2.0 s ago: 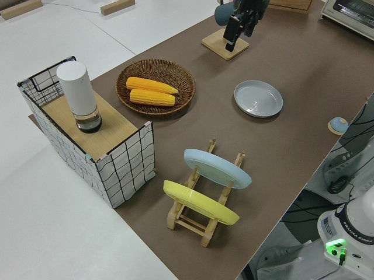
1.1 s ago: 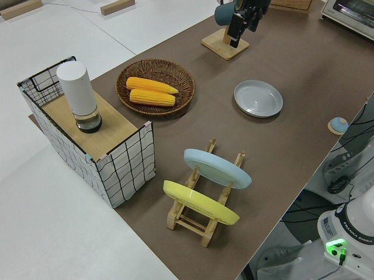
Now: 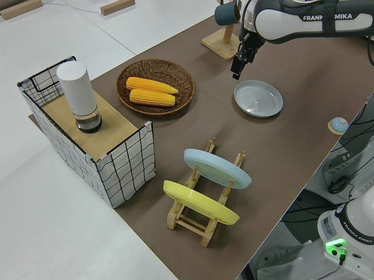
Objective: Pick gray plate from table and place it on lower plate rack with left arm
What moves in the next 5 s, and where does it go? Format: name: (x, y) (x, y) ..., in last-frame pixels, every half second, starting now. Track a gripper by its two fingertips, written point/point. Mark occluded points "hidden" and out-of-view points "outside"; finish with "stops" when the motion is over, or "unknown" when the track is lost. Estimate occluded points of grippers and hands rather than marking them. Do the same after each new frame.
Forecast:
gray plate: (258, 99) (258, 99) (258, 98) (256, 96) (254, 95) (254, 93) (254, 91) (255, 84) (258, 70) (251, 73) (243, 81)
robot's left gripper: (248, 66)/(236, 81) (248, 87)/(237, 102) (248, 99)/(239, 112) (244, 108)/(244, 109) (244, 108)/(244, 109) (244, 107)/(243, 107) (245, 101)/(245, 101) (249, 91)/(248, 92) (249, 77)/(249, 78) (244, 76)/(244, 77) (234, 81)/(233, 81)

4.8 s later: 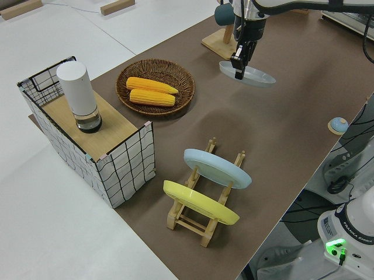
gray plate: (247, 74) (237, 90) (227, 107) (218, 123) (220, 132) (228, 129) (229, 134) (230, 138) stops
robot's left gripper: (238, 78)/(238, 78) (224, 89)/(224, 89) (214, 104)/(213, 104) (207, 112)/(207, 112) (211, 121)/(211, 121) (223, 117)/(223, 117) (227, 122)/(227, 122) (229, 129)/(228, 129) (229, 130)/(229, 130) (228, 126)/(228, 126) (231, 127)/(231, 127)

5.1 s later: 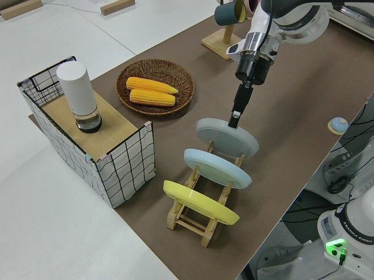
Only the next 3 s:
robot's left gripper: (231, 127)/(231, 127) (231, 130)/(231, 130) (231, 130)/(233, 128) (232, 123)/(233, 118) (239, 92)/(233, 94) (247, 68)/(236, 78) (251, 41)/(236, 55)

